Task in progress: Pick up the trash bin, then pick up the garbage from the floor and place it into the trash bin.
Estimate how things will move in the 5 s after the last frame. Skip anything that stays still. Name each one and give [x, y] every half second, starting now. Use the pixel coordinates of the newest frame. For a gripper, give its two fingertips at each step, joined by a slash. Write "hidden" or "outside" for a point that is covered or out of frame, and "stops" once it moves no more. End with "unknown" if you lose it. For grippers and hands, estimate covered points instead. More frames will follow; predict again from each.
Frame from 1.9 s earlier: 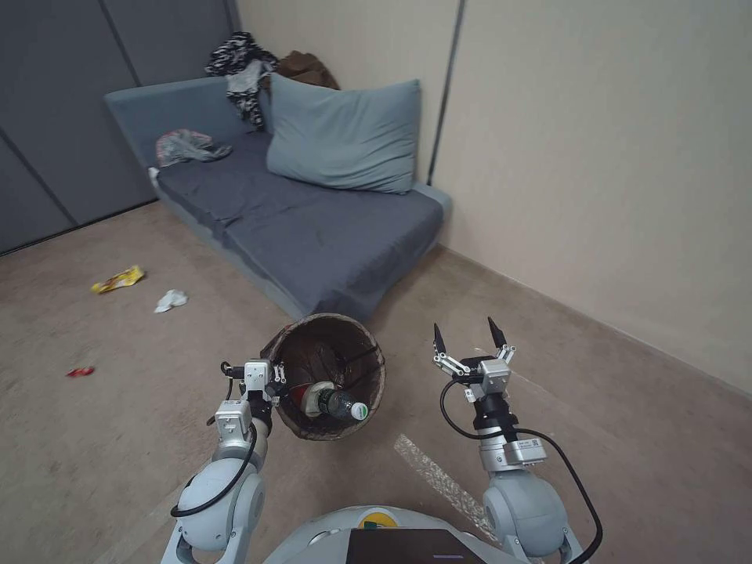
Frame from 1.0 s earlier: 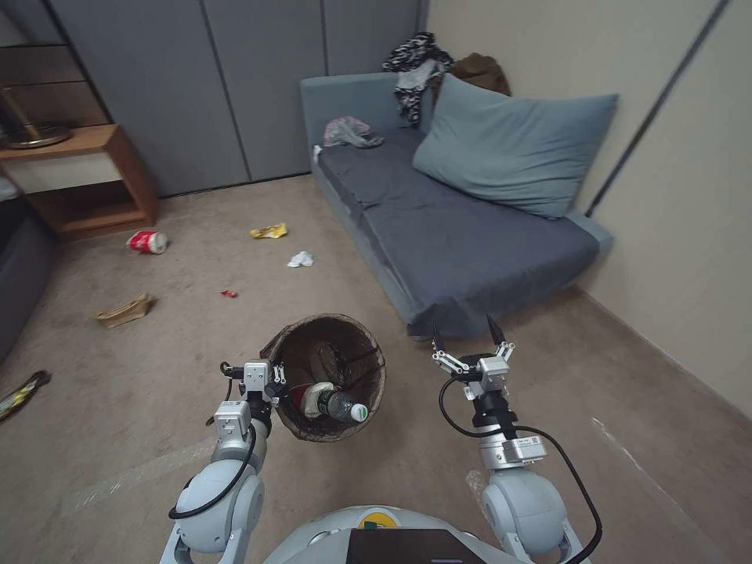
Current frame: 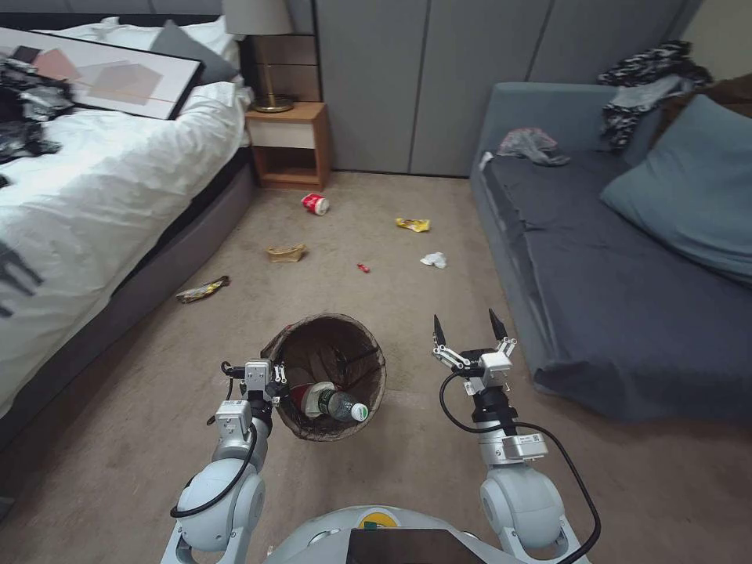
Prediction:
crumpled white tissue: [434, 260] [467, 267] [469, 268] [472, 274] [482, 299] [495, 336] [515, 386] [525, 410] stops
small red wrapper: [363, 268] [393, 269] [395, 269] [397, 275] [400, 300] [404, 337] [410, 387] [412, 412] stops
yellow snack wrapper: [412, 224] [448, 229] [450, 229] [453, 235] [459, 252] [468, 279] [482, 313] [486, 330] stops
robot's right gripper: [488, 311]/[436, 317] [489, 311]/[437, 316] [494, 312]/[443, 315] [495, 311]/[443, 315] [496, 311]/[444, 314] [495, 311]/[444, 314] [494, 311]/[442, 315] [493, 308]/[441, 313] [496, 307]/[444, 312] [513, 309]/[461, 311] [537, 348]/[491, 344]

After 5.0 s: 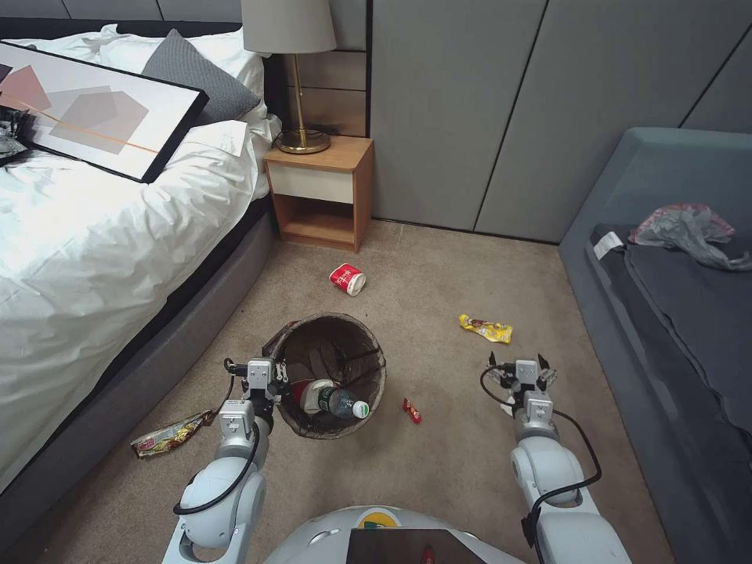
brown lined trash bin: [325, 376] [327, 376] [327, 376] [327, 376] [325, 378] [325, 377] [325, 377] [328, 379] [334, 383] stops
crumpled white tissue: [524, 409] [524, 409] [524, 409] [524, 409] [524, 409] [521, 403] [524, 401] [490, 359] [399, 310] [364, 341] [342, 359]
robot's right gripper: [537, 348]/[491, 344] [546, 386]/[502, 381] [553, 406]/[510, 400] [550, 411]/[509, 404] [538, 411]/[507, 405] [528, 409]/[518, 407] [526, 404]/[526, 404] [515, 356]/[515, 356] [443, 304]/[443, 304] [350, 343]/[350, 343] [339, 361]/[337, 364]

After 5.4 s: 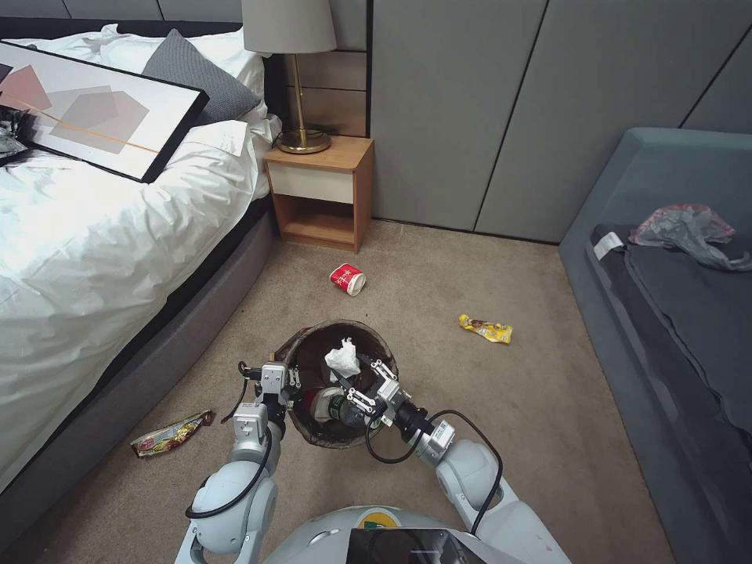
crumpled white tissue: [342, 358] [341, 370] [341, 381] stops
robot's right gripper: [348, 354]/[331, 373] [362, 346]/[330, 383] [375, 329]/[339, 364] [490, 324]/[438, 331] [514, 358]/[460, 359] [506, 332]/[456, 335] [462, 344]/[424, 350] [446, 363]/[413, 372] [430, 383]/[399, 396] [429, 392]/[399, 407] [429, 393]/[400, 407]

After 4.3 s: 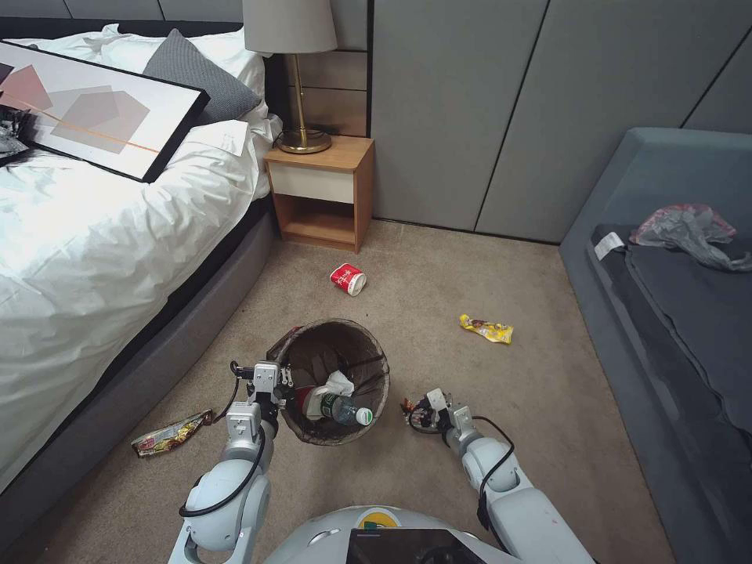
small red wrapper: [411, 410] [411, 410] [411, 410] [413, 409] [415, 404] [417, 393] [419, 383] [385, 342] [342, 341] [324, 361] hidden
robot's right gripper: [429, 389]/[399, 403] [430, 392]/[400, 407] [427, 397]/[398, 411] [425, 404]/[403, 416] [416, 409]/[411, 412] [416, 412]/[416, 412] [418, 391]/[418, 391] [389, 329]/[388, 329] [344, 334]/[344, 334] [326, 353]/[322, 358] [338, 352]/[314, 378]

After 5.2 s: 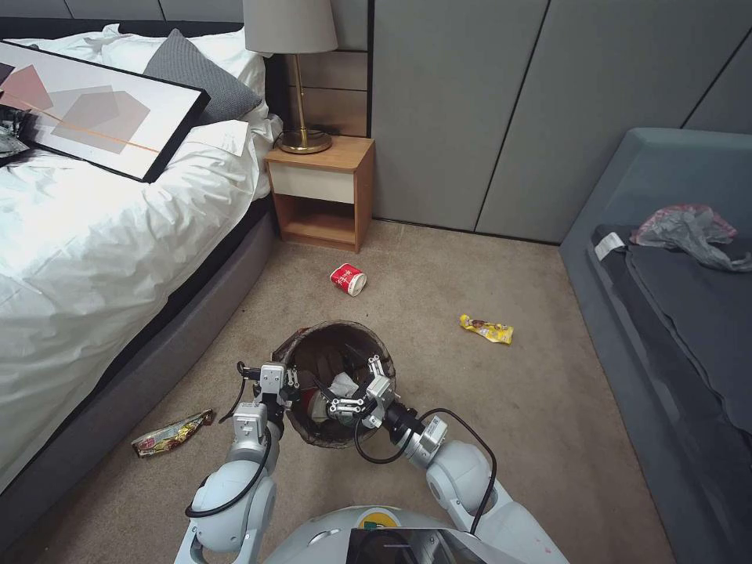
yellow snack wrapper: [486, 329] [486, 329] [486, 329] [486, 329] [486, 329] [489, 335] [502, 368] [518, 411] [525, 428] [528, 435] [528, 435]
robot's right gripper: [344, 349]/[313, 383] [371, 320]/[331, 353] [469, 309]/[417, 321] [514, 336]/[459, 339] [526, 355]/[473, 351] [525, 354]/[473, 351] [526, 354]/[473, 350] [528, 350]/[475, 347] [530, 344]/[476, 343] [550, 333]/[496, 342] [547, 360]/[510, 383]

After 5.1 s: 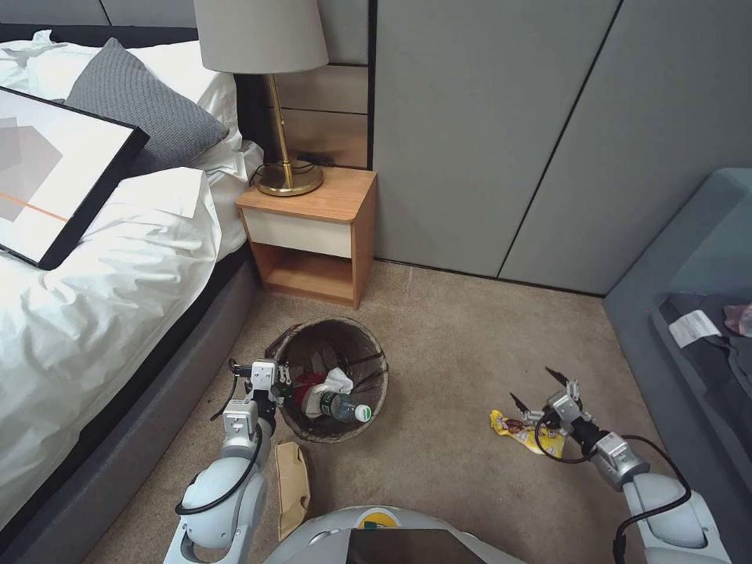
brown lined trash bin: [329, 380] [329, 381] [330, 382] [330, 382] [330, 382] [330, 382] [332, 383] [334, 385] [338, 386] [343, 389] [344, 388]
crumpled white tissue: [337, 381] [337, 383] [337, 383] [337, 383] [338, 383] [338, 383] [339, 384] [342, 386] [346, 387] stops
small red wrapper: [313, 380] [313, 381] [314, 381] [314, 381] [314, 381] [314, 381] [315, 382] [318, 384] [321, 385] stops
yellow snack wrapper: [528, 435] [528, 435] [525, 434] [525, 432] [526, 435] [528, 434] [506, 380] [451, 349] [384, 351] [360, 361] [351, 368]
robot's left gripper: [287, 348]/[289, 348] [287, 349]/[289, 349] [288, 349]/[290, 349] [288, 350]/[289, 350] [288, 350]/[290, 350] [288, 350]/[290, 350] [290, 350]/[291, 350] [294, 352]/[295, 352] [298, 352]/[300, 352] stops
robot's right gripper: [546, 369]/[511, 393] [541, 405]/[511, 427] [536, 416]/[507, 436] [530, 407]/[505, 421] [521, 415]/[512, 420] [518, 415]/[518, 415] [513, 370]/[513, 370] [431, 298]/[431, 298] [365, 322]/[365, 322] [347, 340]/[347, 340] [337, 350]/[337, 350]

